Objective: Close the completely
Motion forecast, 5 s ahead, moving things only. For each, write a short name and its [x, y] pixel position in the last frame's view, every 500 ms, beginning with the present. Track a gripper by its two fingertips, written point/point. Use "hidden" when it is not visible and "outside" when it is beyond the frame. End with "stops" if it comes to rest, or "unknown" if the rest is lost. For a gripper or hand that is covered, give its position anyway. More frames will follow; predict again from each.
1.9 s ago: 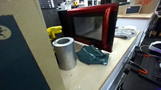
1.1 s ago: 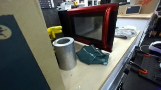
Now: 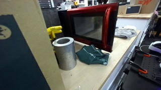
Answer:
red microwave door: [92, 27] [92, 27] [92, 27] [92, 27] [92, 27] [92, 26] [93, 25] [94, 24] [93, 23] [92, 22] [89, 22]
gripper: [103, 9]/[99, 10] [96, 3]/[90, 4] outside outside [85, 5]/outside [105, 11]/[101, 9] [111, 11]/[111, 15] [111, 12]/[111, 18] [109, 12]/[109, 19] [107, 13]/[106, 16] [105, 15]/[105, 15]

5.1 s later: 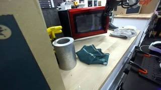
red microwave door: [89, 22] [89, 22] [89, 22] [88, 22] [87, 22] [87, 22] [86, 22] [85, 22] stops
gripper: [104, 15]/[104, 15] [102, 15]/[102, 15] [103, 14]/[103, 14] [106, 11]/[106, 11] [105, 13]/[105, 13] [95, 12]/[95, 12] [92, 11]/[92, 11] [92, 10]/[92, 10] [91, 10]/[91, 10] [94, 14]/[94, 14] [97, 17]/[98, 21]

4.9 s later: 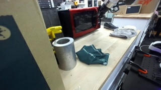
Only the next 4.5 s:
gripper: [96, 16]/[97, 19] [97, 24]/[97, 30] [96, 32]/[94, 37] [95, 28]/[89, 30] [103, 5]/[95, 4] outside outside outside stops

